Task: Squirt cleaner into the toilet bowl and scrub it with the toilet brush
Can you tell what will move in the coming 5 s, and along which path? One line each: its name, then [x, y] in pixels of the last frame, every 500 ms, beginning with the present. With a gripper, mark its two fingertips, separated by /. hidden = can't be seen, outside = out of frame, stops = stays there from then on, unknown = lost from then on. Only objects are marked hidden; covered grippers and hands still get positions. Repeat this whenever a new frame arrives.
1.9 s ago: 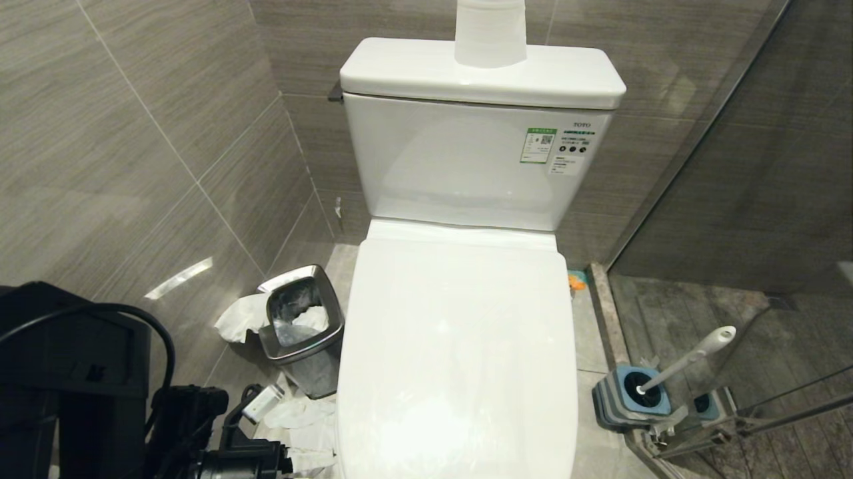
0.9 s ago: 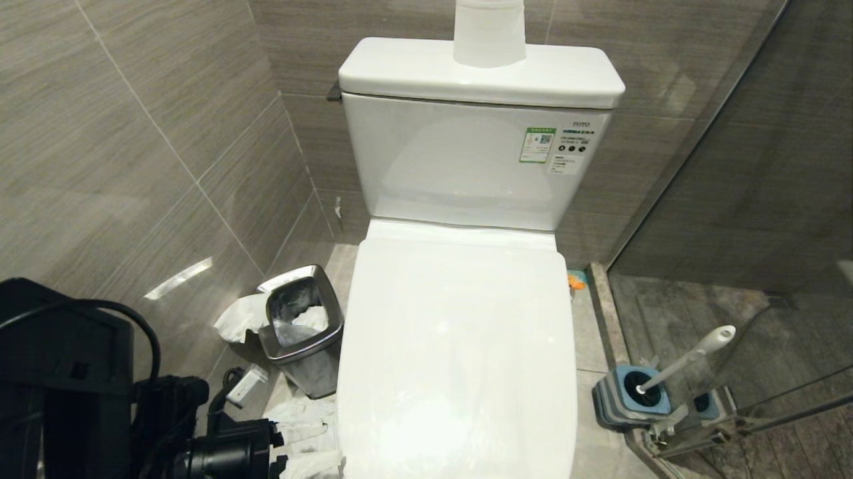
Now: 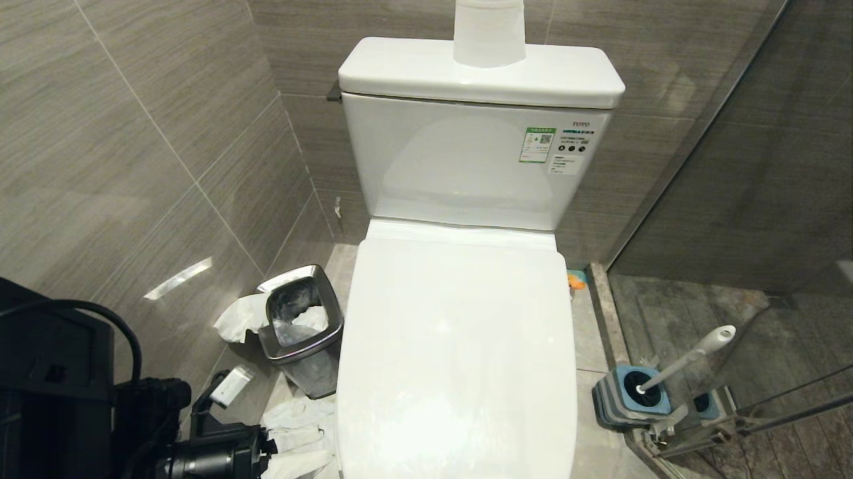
robot's left gripper: [322, 435]/[331, 458] [333, 454]/outside [339, 459]/outside [341, 460]/outside [347, 474]/outside [358, 475]/outside [347, 464]/outside [337, 461]/outside [327, 461]/outside [318, 448]/[348, 474] [317, 437]/[347, 463]

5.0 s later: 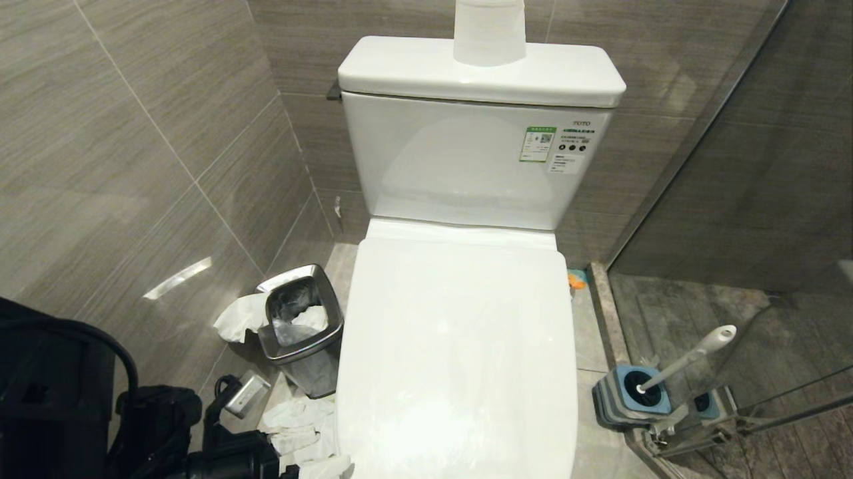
robot's left gripper: [317, 437]/[347, 463] [321, 436]/[352, 465] [332, 446]/outside [337, 453]/outside [343, 461]/outside outside outside [326, 451]/outside [317, 446]/outside [328, 444]/[361, 472] [351, 426]/[382, 444]

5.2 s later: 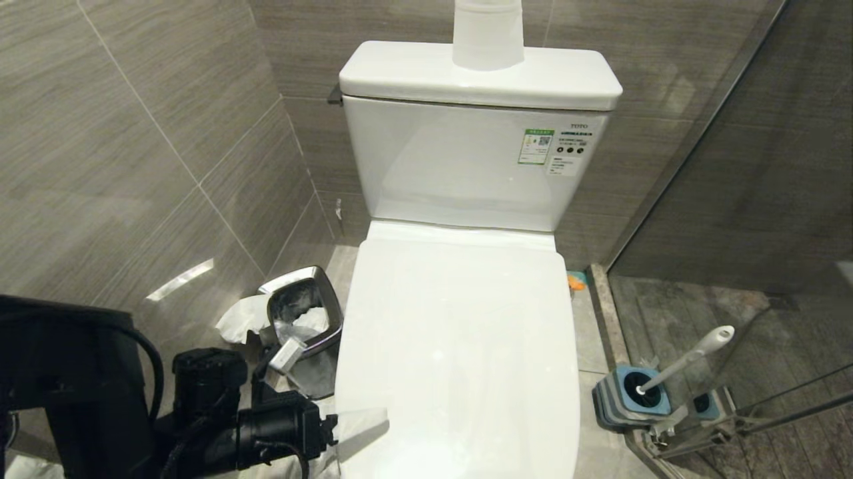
robot's left gripper: [346, 409]/[375, 417] [308, 419]/[338, 418] [295, 414]/[321, 403] [293, 402]/[296, 369] [290, 421]/[276, 402] [294, 427]/[278, 424] [293, 427]/[279, 423] [293, 422]/[279, 423] [293, 433]/[280, 435] [292, 432]/[278, 433] [294, 445]/[275, 449]

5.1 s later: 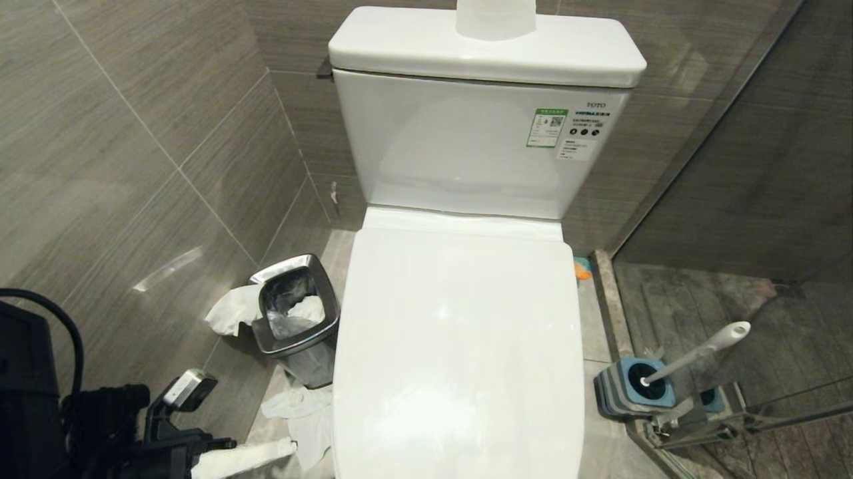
robot's left gripper: [296, 450]/[276, 456] [314, 474]/outside outside outside outside outside outside [337, 478]/outside [337, 472]/outside [345, 475]/outside outside

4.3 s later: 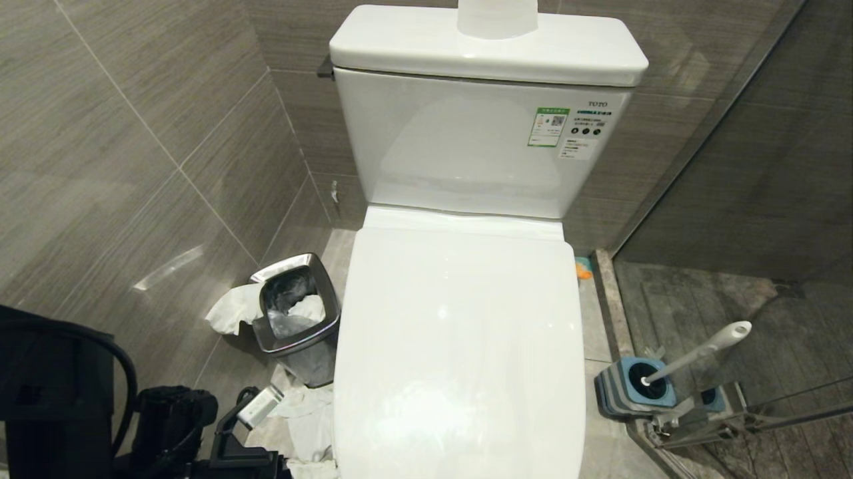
white toilet lid: [457, 373] [459, 374] [461, 374] [463, 376] [464, 378] [469, 377] [473, 373] [479, 353] [484, 325] [484, 320] [485, 316]
white toilet seat: hidden hidden hidden hidden hidden hidden [473, 389] [479, 372] [482, 347] [483, 343] [483, 339]
robot's left gripper: [341, 473]/outside outside outside outside [363, 465]/outside [354, 458]/outside [379, 433]/outside [393, 375]/[383, 413] [397, 340]/[378, 358] [392, 336]/[362, 361] [386, 359]/[327, 408]

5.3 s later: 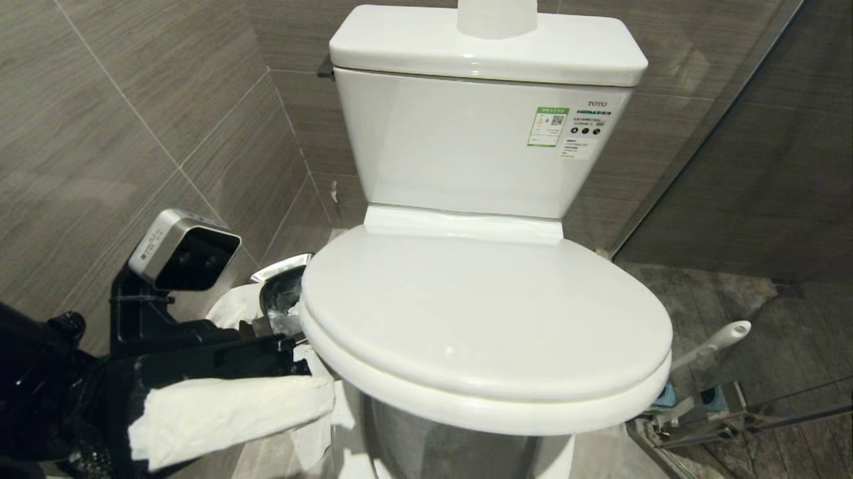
white toilet lid: [485, 313] [489, 264] [494, 211] [496, 148] [493, 108] [488, 96] stops
white toilet seat: [484, 337] [489, 288] [494, 230] [494, 160] [491, 116] [486, 102] stops
robot's left gripper: [390, 344]/[332, 388] [393, 281]/[338, 279] [392, 231]/[345, 206] [395, 166]/[357, 116] [374, 61]/outside [397, 88]/[411, 68] [394, 113]/[421, 105] [367, 75]/[371, 23] [317, 6]/outside [266, 14]/outside outside

